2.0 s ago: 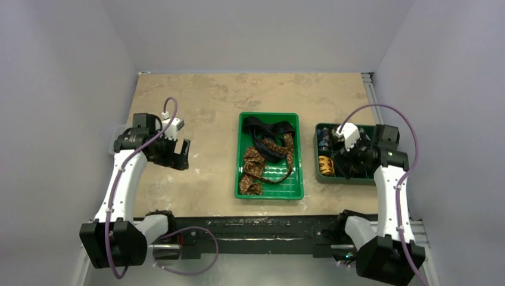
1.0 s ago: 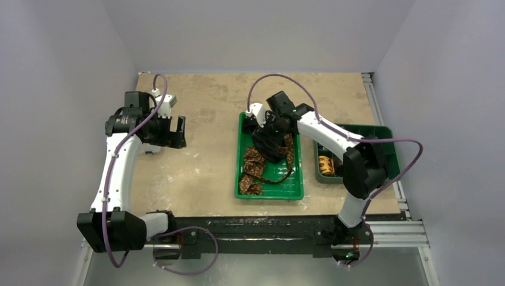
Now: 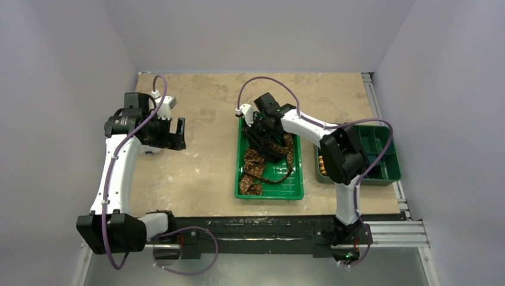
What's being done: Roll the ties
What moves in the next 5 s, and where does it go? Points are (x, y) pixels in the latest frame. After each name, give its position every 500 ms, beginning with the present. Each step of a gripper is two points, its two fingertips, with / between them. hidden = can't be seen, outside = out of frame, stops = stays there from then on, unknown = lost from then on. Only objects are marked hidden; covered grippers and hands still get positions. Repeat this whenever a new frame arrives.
dark navy tie: (267, 137) (266, 137) (254, 123) (245, 116) (236, 104) (230, 88) (190, 85) (125, 93) (108, 102) (134, 89) (139, 94)
brown patterned tie: (263, 164) (263, 164) (262, 162) (259, 164) (258, 165) (258, 165) (258, 164) (258, 161) (259, 148) (263, 113) (265, 106)
bright green tray: (269, 156) (269, 156) (269, 156) (269, 156) (269, 156) (269, 156) (269, 156) (269, 156) (270, 142) (272, 106) (273, 98)
robot's left gripper: (162, 143)/(185, 147) (166, 140)/(188, 144) (203, 115)/(217, 129) (224, 96)/(235, 116) (234, 76)/(246, 91) (231, 55)/(231, 55) outside (44, 8)/(44, 8) (58, 30)/(58, 30) (75, 22)/(75, 22) (103, 34)/(103, 34)
robot's right gripper: (251, 147)/(254, 142) (252, 145)/(252, 145) (236, 93)/(236, 93) (232, 67)/(232, 67) (230, 51)/(230, 51) (240, 56)/(250, 35) (284, 104)/(298, 87) (278, 207)/(275, 185) (263, 196)/(264, 180) (266, 138)/(268, 127) (286, 139)/(290, 118)

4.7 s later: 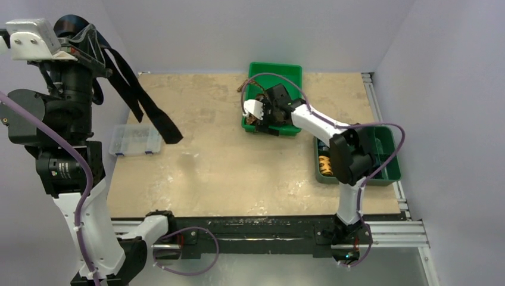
dark navy tie: (132, 90) (145, 97) (155, 95) (145, 101) (165, 97) (183, 100) (199, 125) (216, 151) (226, 168) stops
dark green organizer with rolled ties: (357, 154) (357, 154) (357, 154) (357, 152) (360, 119) (353, 86) stops
robot's left gripper: (87, 26)/(87, 26) (112, 40)/(112, 40) (116, 41)/(116, 41) (125, 41)/(125, 41) (142, 40)/(142, 40) (176, 51)/(176, 51) (247, 54)/(247, 54) (175, 139)/(194, 139) (164, 145)/(177, 149) (171, 150)/(177, 155) (196, 162)/(196, 170)
robot's right gripper: (268, 130)/(271, 112) (320, 178)/(323, 160) (358, 205)/(359, 201) (358, 199)/(360, 194) (351, 154)/(353, 150) (353, 116)/(356, 107) (337, 105)/(351, 93) (325, 138)/(337, 125) (301, 182)/(303, 165) (299, 195)/(297, 184) (296, 180)/(296, 180)

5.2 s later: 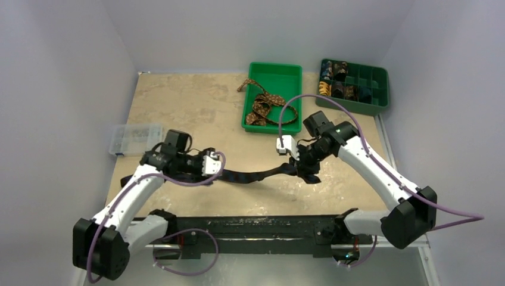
dark navy tie: (229, 175) (224, 173) (231, 180) (235, 175) (238, 176) (241, 179) (251, 170) (254, 165) stops
robot's left gripper: (218, 164)/(217, 179) (254, 166)/(254, 182) (248, 187)/(248, 187) (243, 173)/(242, 174) (236, 169)/(236, 173) (209, 171)/(209, 185) (192, 166)/(192, 176) (188, 162)/(187, 172) (188, 188)/(185, 195) (197, 180)/(197, 180) (217, 159)/(217, 159)
robot's right gripper: (297, 175)/(297, 175) (295, 172)/(295, 172) (302, 167)/(302, 167) (309, 177)/(312, 174) (314, 158)/(318, 153) (312, 174)/(314, 171) (343, 179)/(345, 176) (345, 165)/(350, 159) (328, 156)/(334, 151) (310, 147)/(315, 140) (285, 159)/(289, 143)

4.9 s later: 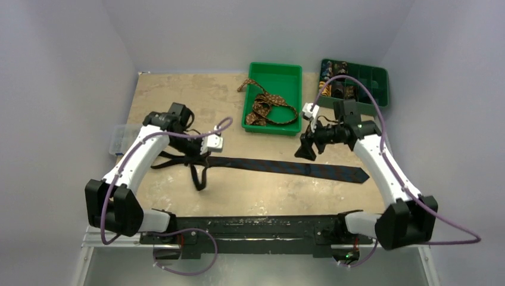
dark navy tie: (257, 165) (257, 165) (257, 165) (262, 165) (265, 165) (265, 166) (265, 165) (265, 166) (265, 167) (266, 169) (267, 174)
robot's left gripper: (209, 167)/(209, 167) (234, 165)/(234, 165) (237, 166)/(237, 166) (185, 153)/(188, 164) (173, 172)/(172, 185) (165, 179)/(165, 179) (157, 160)/(157, 160) (163, 160)/(163, 160) (174, 151)/(176, 170) (188, 152)/(186, 168) (185, 177)/(185, 177)
robot's right gripper: (294, 155)/(299, 143) (252, 171)/(251, 148) (245, 159)/(245, 158) (262, 144)/(262, 144) (273, 150)/(273, 150) (285, 158)/(285, 158) (293, 144)/(293, 144) (293, 157)/(293, 157) (296, 162)/(296, 162) (300, 164)/(300, 164) (308, 169)/(308, 169)

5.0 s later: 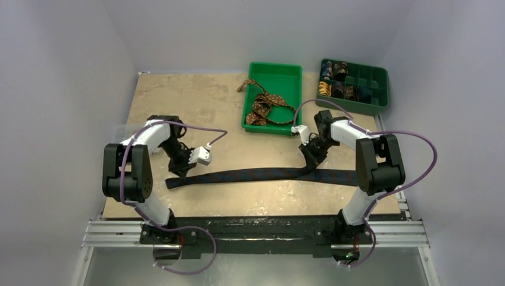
robot's left gripper: (186, 177)/(185, 179) (210, 125)/(217, 146) (229, 117)/(239, 141) (282, 152)/(282, 165) (306, 173)/(306, 179) (306, 174)/(306, 176) (303, 176)/(303, 176) (300, 174)/(300, 180) (301, 176)/(301, 177) (302, 177)/(302, 177) (299, 180)/(299, 180)
robot's right gripper: (308, 170)/(308, 170) (303, 165)/(303, 165) (306, 170)/(312, 166) (338, 171)/(343, 169) (340, 174)/(343, 173) stops

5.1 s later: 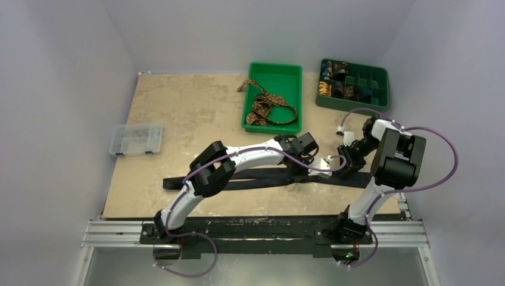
robot's left gripper: (299, 180)/(299, 180) (304, 176)/(304, 176) (309, 176)/(309, 176) (312, 174)/(312, 176) (297, 168)/(297, 168) (306, 170)/(307, 175) (307, 174)/(307, 175) (304, 176)/(304, 176) stops
robot's right gripper: (339, 177)/(342, 176) (339, 177)/(342, 176) (338, 177)/(341, 177) (330, 170)/(333, 171) (325, 173)/(327, 174) (331, 172)/(333, 173) (336, 175)/(338, 176) stops

